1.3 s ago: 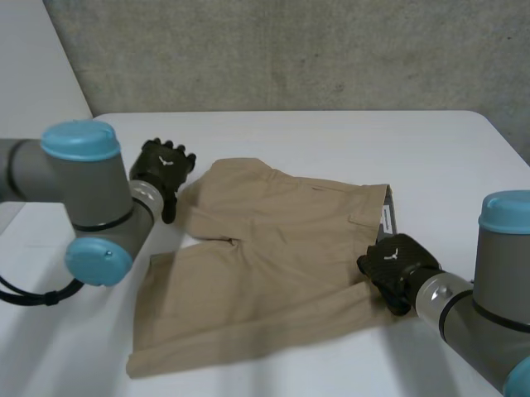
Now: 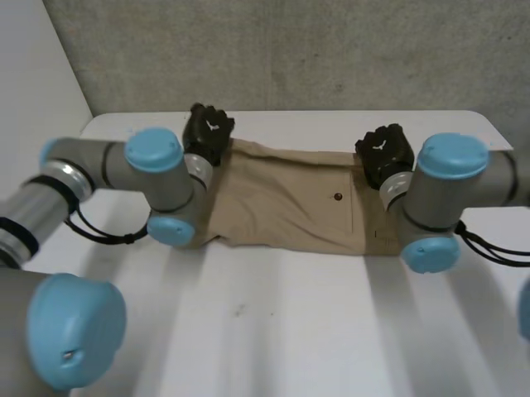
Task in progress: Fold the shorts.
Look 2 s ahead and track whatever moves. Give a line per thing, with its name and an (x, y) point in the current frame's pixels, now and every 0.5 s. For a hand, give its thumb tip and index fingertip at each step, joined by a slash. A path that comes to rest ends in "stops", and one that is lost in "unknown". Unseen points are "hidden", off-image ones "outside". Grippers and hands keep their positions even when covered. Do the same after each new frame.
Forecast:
tan shorts: (294, 200) (292, 205) (295, 204) (289, 211) (279, 220)
left black robot hand: (225, 149)/(231, 132) (208, 179)/(221, 122) (201, 239)/(213, 172) (205, 228)/(217, 159) (211, 199)/(223, 125)
right black robot hand: (364, 164)/(359, 152) (375, 222)/(361, 169) (390, 237)/(384, 211) (357, 220)/(345, 183) (312, 199)/(290, 137)

